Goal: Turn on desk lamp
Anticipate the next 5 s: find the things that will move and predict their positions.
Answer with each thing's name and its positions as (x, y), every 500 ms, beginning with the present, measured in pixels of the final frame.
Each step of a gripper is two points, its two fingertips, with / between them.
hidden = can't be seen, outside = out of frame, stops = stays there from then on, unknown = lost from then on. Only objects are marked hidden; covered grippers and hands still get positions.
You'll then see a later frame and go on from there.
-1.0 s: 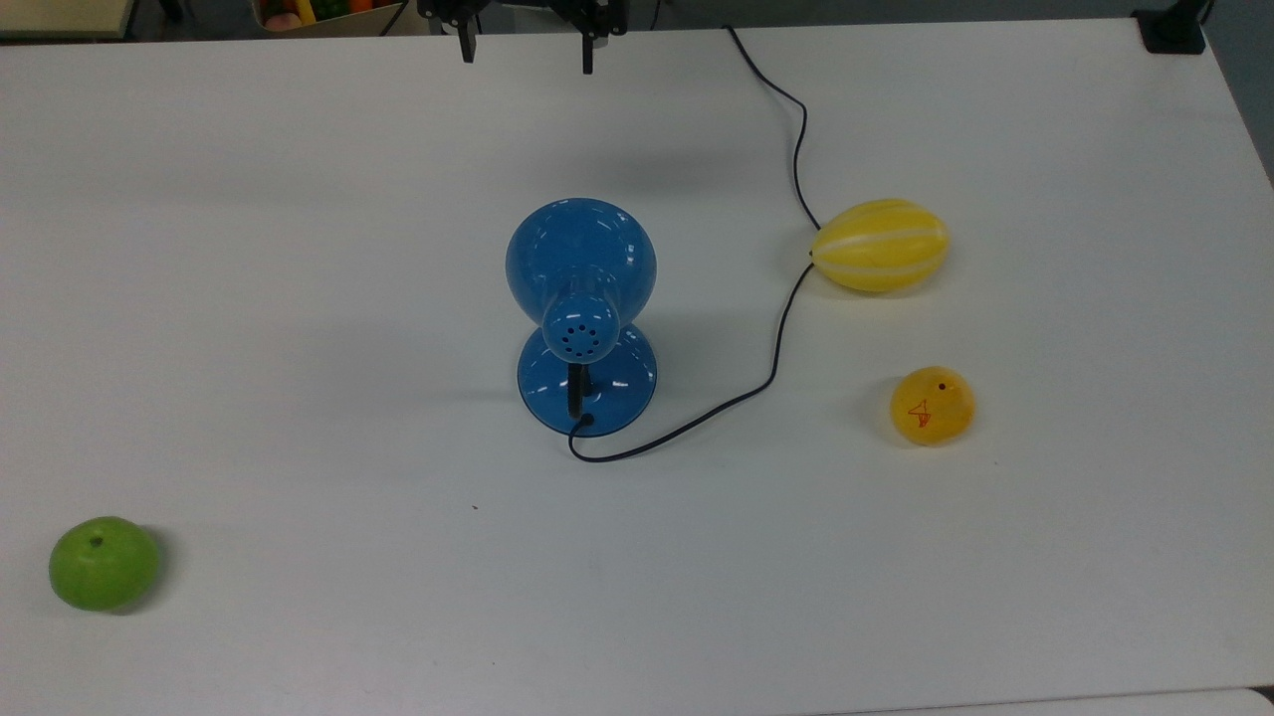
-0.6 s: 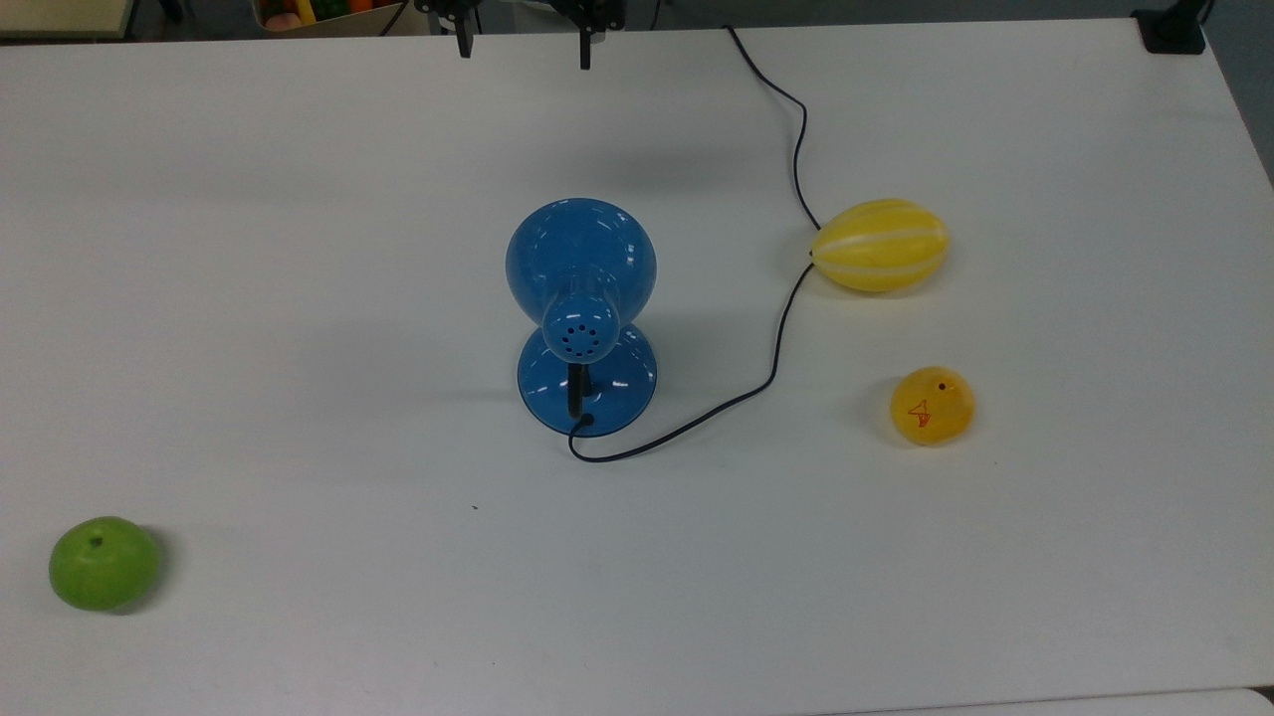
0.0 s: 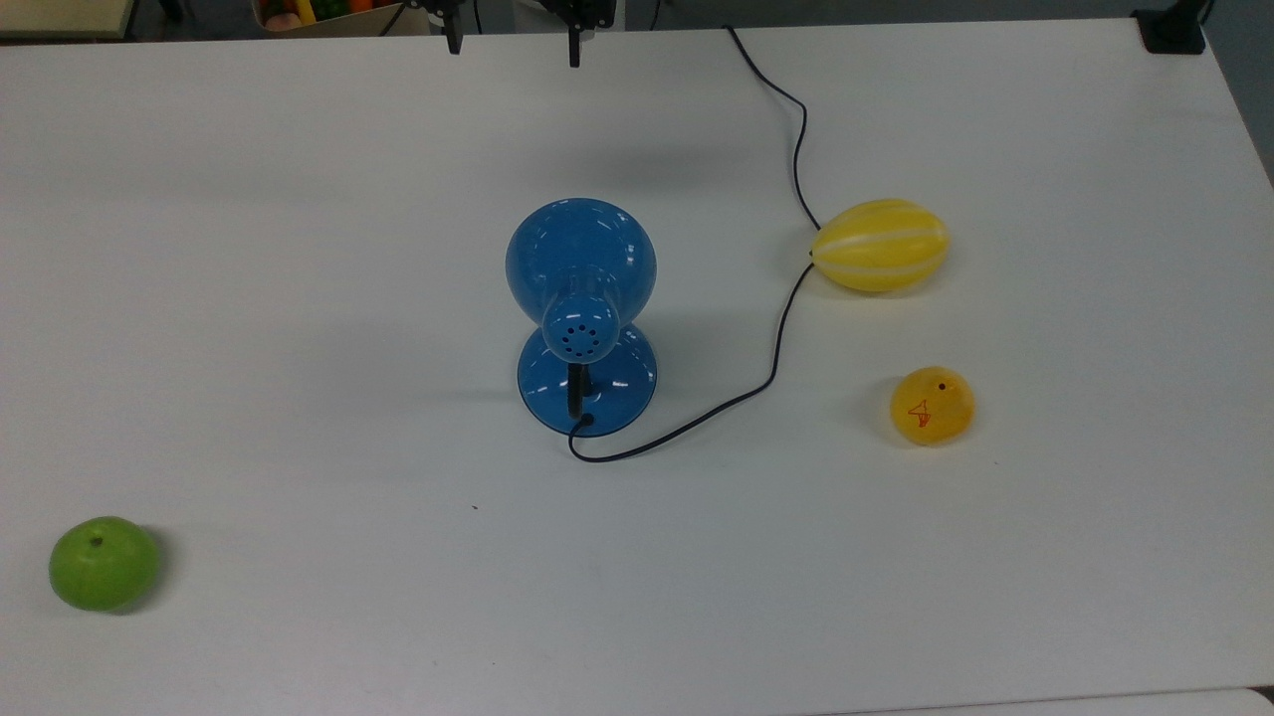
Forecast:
black two-finger robot gripper: (454, 52)/(573, 66) (483, 63)/(548, 72) (515, 74)/(525, 74) (547, 117)/(557, 117) (565, 192)/(575, 192) (575, 258)/(585, 258) (580, 303)/(590, 303) (581, 318)/(591, 318) (579, 323)/(589, 323) (579, 330)/(589, 330) (579, 338)/(589, 338)

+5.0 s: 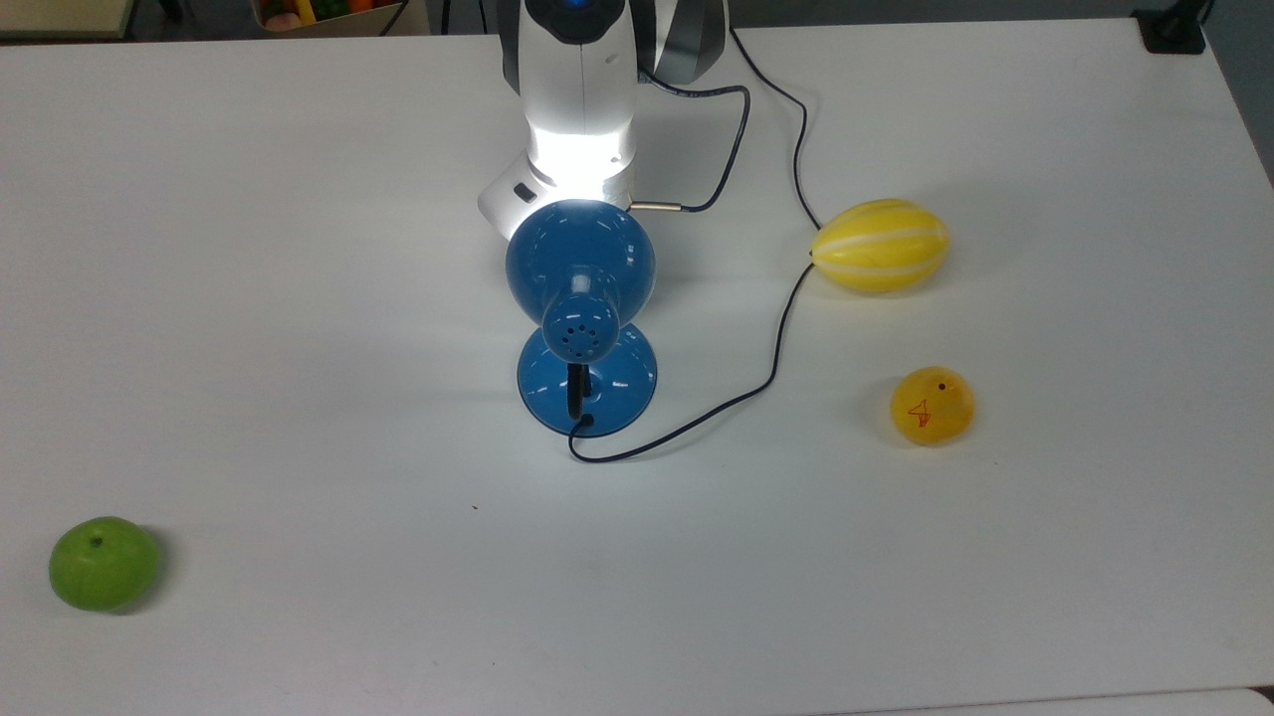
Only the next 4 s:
black two-finger robot gripper: (579, 338)/(589, 338) (577, 335)/(587, 335) (571, 324)/(581, 324) (563, 268)/(573, 268) (535, 150)/(545, 150) (519, 84)/(529, 84) (531, 40)/(537, 40) outside outside

